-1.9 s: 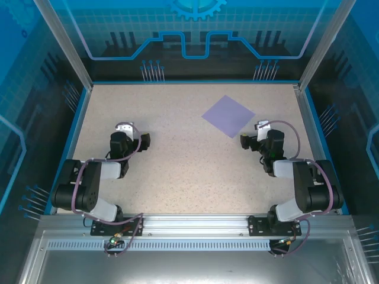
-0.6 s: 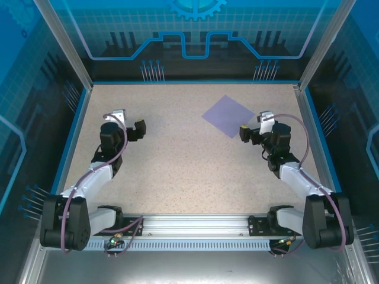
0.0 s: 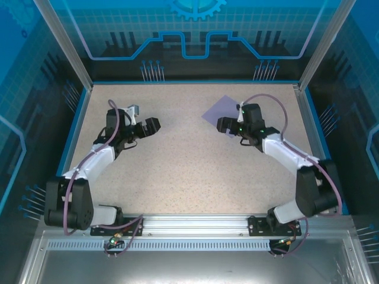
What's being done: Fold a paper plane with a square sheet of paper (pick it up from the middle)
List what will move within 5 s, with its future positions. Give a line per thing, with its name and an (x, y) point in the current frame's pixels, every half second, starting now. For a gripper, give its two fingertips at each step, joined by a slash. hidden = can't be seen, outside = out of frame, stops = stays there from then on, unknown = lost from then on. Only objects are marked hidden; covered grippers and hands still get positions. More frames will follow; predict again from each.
purple square paper sheet: (229, 116) (229, 116) (229, 116) (228, 117) (227, 121) (226, 124) (224, 125) (214, 141) (209, 157) (210, 162) (209, 161)
robot's left gripper: (144, 128)/(159, 123) (153, 126)/(167, 121) (154, 129)/(168, 124) (154, 131)/(168, 126) (153, 132)/(168, 127) (153, 132)/(168, 127) (153, 133)/(168, 127) (153, 133)/(168, 128) (152, 135)/(167, 130) (150, 145)/(166, 140) (150, 149)/(165, 144)
robot's right gripper: (221, 123)/(239, 126) (217, 117)/(236, 123) (219, 122)/(236, 127) (215, 127)/(233, 131) (213, 137)/(231, 140) (212, 122)/(229, 128) (212, 127)/(229, 132) (203, 145)/(221, 145) (202, 171)/(218, 163) (199, 163)/(218, 159) (200, 161)/(219, 158)

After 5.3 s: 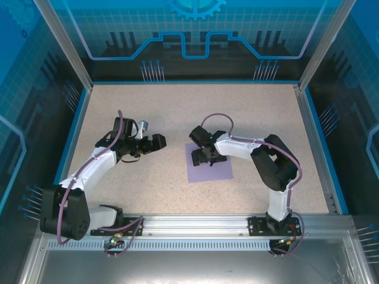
purple square paper sheet: (209, 161) (209, 160) (209, 159) (207, 156) (190, 149) (194, 160) (200, 166) (201, 167) (202, 166) (204, 167) (205, 167)
robot's left gripper: (150, 149)/(165, 144) (150, 150)/(166, 144) (151, 150)/(166, 144) (151, 150)/(166, 144) (147, 146)/(163, 140) (165, 150)/(180, 145) (181, 159)/(194, 156) (190, 164)/(194, 163) (192, 169)/(195, 169) (194, 169)/(196, 169) (195, 167)/(198, 167)
robot's right gripper: (199, 161)/(218, 158) (199, 160)/(215, 158) (203, 158)/(213, 157) (204, 154)/(209, 154) (184, 144)/(187, 144) (195, 159)/(198, 160) (201, 164)/(204, 164) (202, 166)/(205, 166) (201, 166)/(206, 166) (204, 165)/(211, 165) (208, 164)/(214, 163)

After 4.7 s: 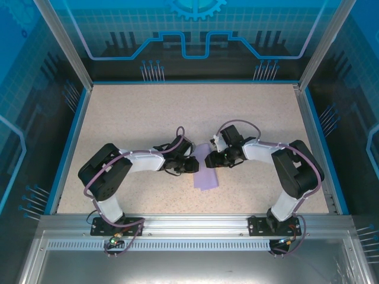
robot's left gripper: (195, 169)/(197, 169) (196, 166)/(199, 166) (193, 160)/(196, 160) (189, 156)/(193, 156) (187, 160)/(191, 160) stops

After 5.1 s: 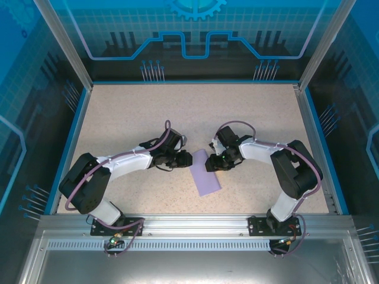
robot's left gripper: (187, 163)/(191, 163) (187, 165)/(191, 165) (185, 165)/(189, 164) (184, 164)/(189, 163) (185, 165)/(189, 164) (190, 168)/(193, 168) (192, 169)/(195, 169) stops
robot's right gripper: (208, 170)/(214, 170) (207, 170)/(214, 170) (207, 171)/(214, 170) (206, 171)/(214, 170) (206, 171)/(214, 170) (206, 171)/(214, 170) (206, 171)/(214, 170) (206, 171)/(215, 169) (203, 164)/(207, 164) (204, 166)/(206, 166) (207, 167)/(210, 167)

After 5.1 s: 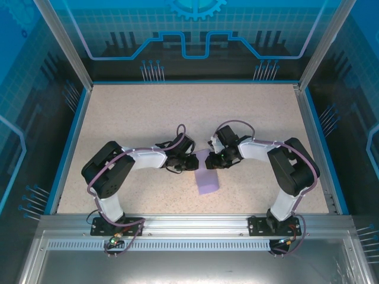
robot's right gripper: (207, 167)/(210, 167) (203, 161)/(206, 161) (205, 161)/(208, 161) (209, 157)/(211, 157) (204, 154)/(207, 155) (209, 152)/(211, 152) (205, 151)/(208, 152) (208, 149)/(211, 150) (211, 151)/(213, 151) (208, 166)/(210, 167) (212, 172)/(214, 172)

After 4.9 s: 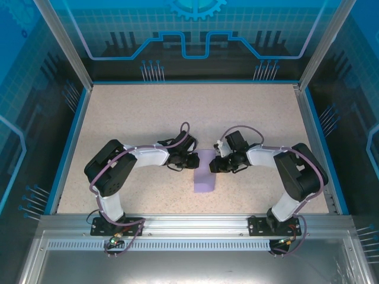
robot's left gripper: (194, 165)/(196, 165) (194, 165)/(196, 165) (193, 165)/(196, 165) (193, 165)/(196, 165) (193, 164)/(196, 165) (193, 164)/(195, 164) (193, 163)/(195, 164) (193, 163)/(195, 163) (190, 161)/(193, 162) (191, 153)/(197, 154) (177, 168)/(188, 167)
robot's right gripper: (210, 170)/(212, 170) (207, 176)/(209, 176) (209, 179)/(211, 179) (210, 182)/(212, 182) (207, 186)/(210, 186) (211, 197)/(214, 196) (206, 180)/(209, 180) (209, 186)/(211, 186) (212, 176)/(216, 176) (211, 171)/(215, 171) (207, 168)/(210, 168)

